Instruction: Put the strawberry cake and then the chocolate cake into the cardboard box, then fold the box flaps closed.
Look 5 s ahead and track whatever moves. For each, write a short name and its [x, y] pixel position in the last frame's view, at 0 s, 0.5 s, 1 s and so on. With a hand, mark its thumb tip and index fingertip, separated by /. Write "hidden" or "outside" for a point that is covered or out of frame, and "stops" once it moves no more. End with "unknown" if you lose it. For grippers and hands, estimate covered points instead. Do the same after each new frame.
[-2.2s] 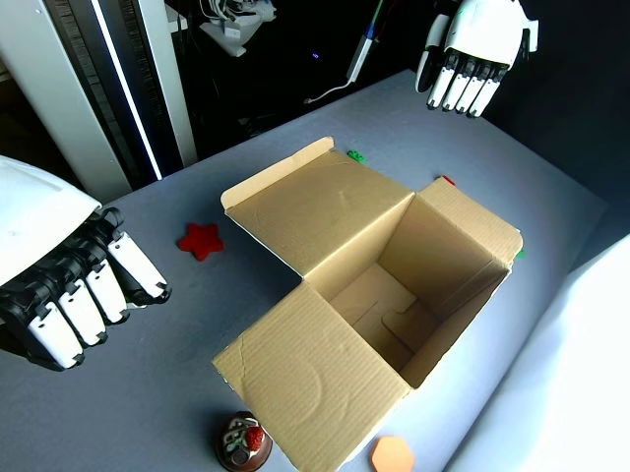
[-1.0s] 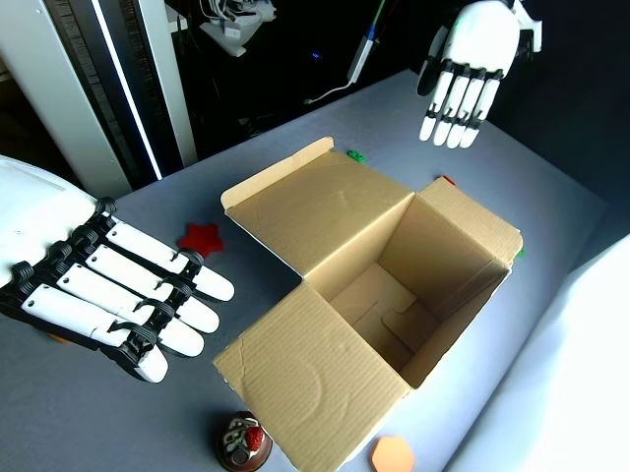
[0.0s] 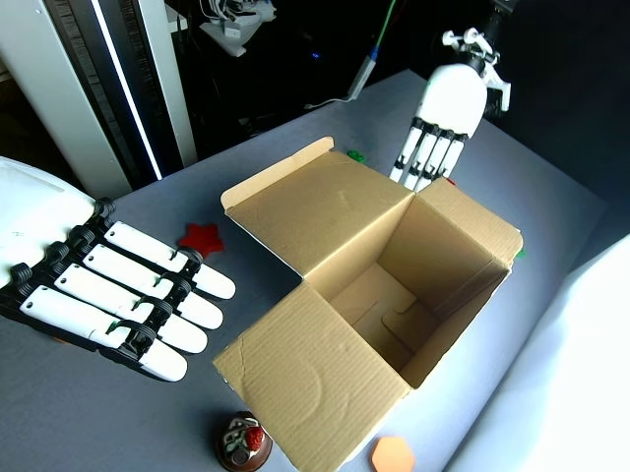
right robot hand: [412, 141]/[393, 181] [420, 169]/[410, 204] [432, 182]/[425, 214] [435, 180]/[427, 211] [442, 187]/[435, 220] [447, 195]/[441, 226] [452, 204]/[447, 232] [452, 214]/[451, 238] [452, 222]/[454, 244] stops

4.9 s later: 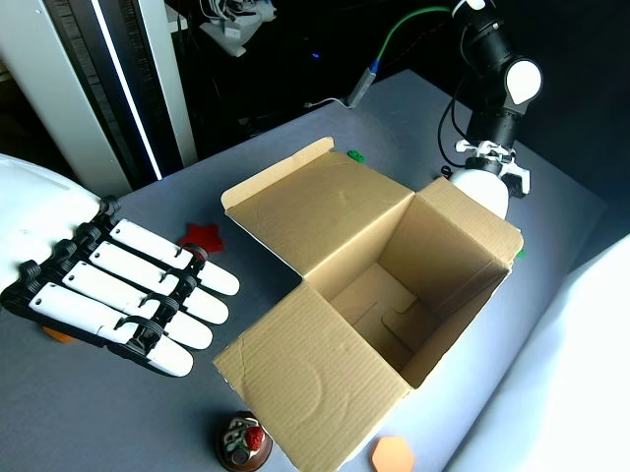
red and white strawberry cake: hidden hidden hidden hidden hidden [519, 165] [496, 176] hidden hidden [382, 342] [386, 319]
left robot hand: [142, 290]/[238, 288] [141, 291]/[237, 289] [141, 290]/[236, 288] [141, 290]/[236, 288] [141, 290]/[236, 288] [142, 290]/[238, 288] [141, 292]/[237, 290] [140, 294]/[236, 294] [139, 295]/[234, 296] [123, 346]/[219, 378] [135, 362]/[219, 450]
right robot hand: [447, 226]/[451, 246] [453, 209]/[456, 230] [464, 191]/[470, 209] [481, 176]/[485, 196] [501, 164]/[502, 184] [504, 163]/[495, 184] [471, 175]/[450, 201] [429, 200]/[407, 237] [392, 231]/[374, 282] [388, 211]/[384, 303] [409, 183]/[419, 273]

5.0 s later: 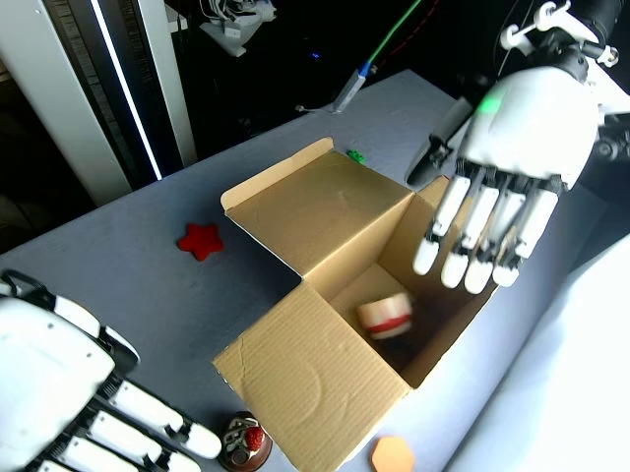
brown chocolate cake: [244, 442] [244, 442] [244, 442] [244, 442] [241, 437] [232, 427] [218, 441] [207, 469] hidden hidden hidden
left robot hand: [135, 362]/[219, 450] [189, 398]/[278, 470] [205, 401]/[283, 466] [219, 404]/[286, 462] [222, 405]/[278, 459] [218, 402]/[258, 444] [209, 423]/[248, 453] [239, 413]/[288, 428] [309, 324]/[381, 343] [342, 286]/[434, 294] [356, 269]/[454, 275]
right robot hand: [409, 183]/[419, 273] [427, 134]/[451, 210] [426, 114]/[452, 185] [421, 101]/[448, 166] [406, 111]/[431, 176] [408, 118]/[433, 184] [399, 135]/[420, 195] [395, 142]/[418, 198] [391, 145]/[414, 200] [389, 148]/[413, 202] [389, 150]/[416, 203]

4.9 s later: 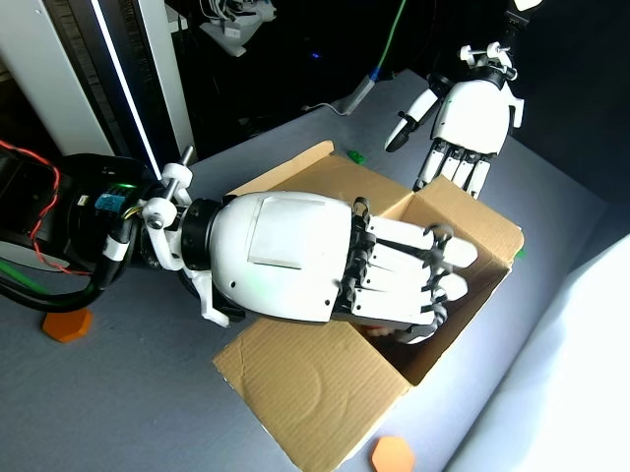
red and white strawberry cake: [383, 316] [381, 301] [378, 286] [378, 283] [378, 283] [378, 283] hidden hidden hidden hidden hidden
cardboard box with flaps: [366, 295] [368, 294] [369, 293] [366, 295] [363, 297] [362, 295] [367, 287] [372, 280] stops
left robot hand: [369, 256]/[476, 256] [302, 324]/[365, 354] [236, 392]/[254, 452] [224, 367]/[251, 435] [226, 320]/[276, 388] [242, 295]/[298, 355] [264, 263]/[338, 319] [281, 237]/[372, 289] [276, 242]/[366, 300] [259, 255]/[327, 366] [185, 290]/[235, 425]
right robot hand: [387, 150]/[411, 204] [399, 148]/[433, 200] [412, 146]/[454, 196] [412, 155]/[451, 214] [409, 167]/[444, 237] [385, 172]/[405, 246] [386, 173]/[407, 247] [399, 171]/[424, 243] [430, 154]/[465, 221] [410, 140]/[433, 201] [365, 139]/[377, 192]

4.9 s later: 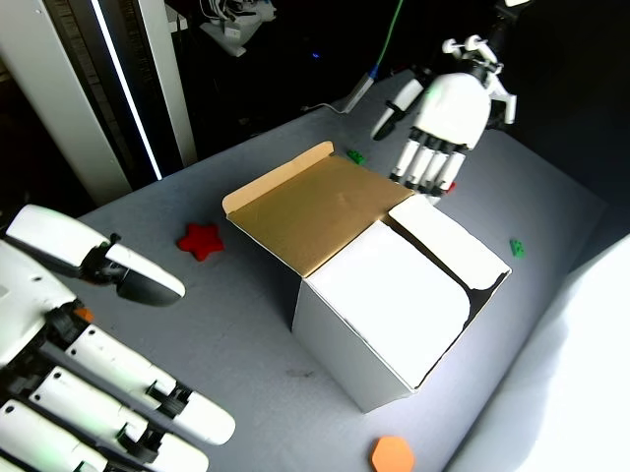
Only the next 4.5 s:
cardboard box with flaps: [371, 276] [371, 276] [373, 275] [382, 268] [392, 270] [395, 289] [398, 300] stops
left robot hand: [183, 293]/[232, 432] [190, 280]/[242, 405] [192, 276]/[244, 402] [192, 277]/[245, 403] [194, 275]/[247, 401] [195, 275]/[248, 401] [194, 276]/[247, 402] [194, 275]/[247, 401] [196, 275]/[212, 380] [185, 295]/[176, 354]
right robot hand: [374, 139]/[388, 194] [334, 140]/[339, 188] [312, 140]/[320, 186] [323, 119]/[337, 159] [343, 116]/[358, 167] [378, 167]/[399, 237] [400, 196]/[425, 276] [411, 171]/[441, 245] [415, 135]/[442, 191] [398, 123]/[412, 154]

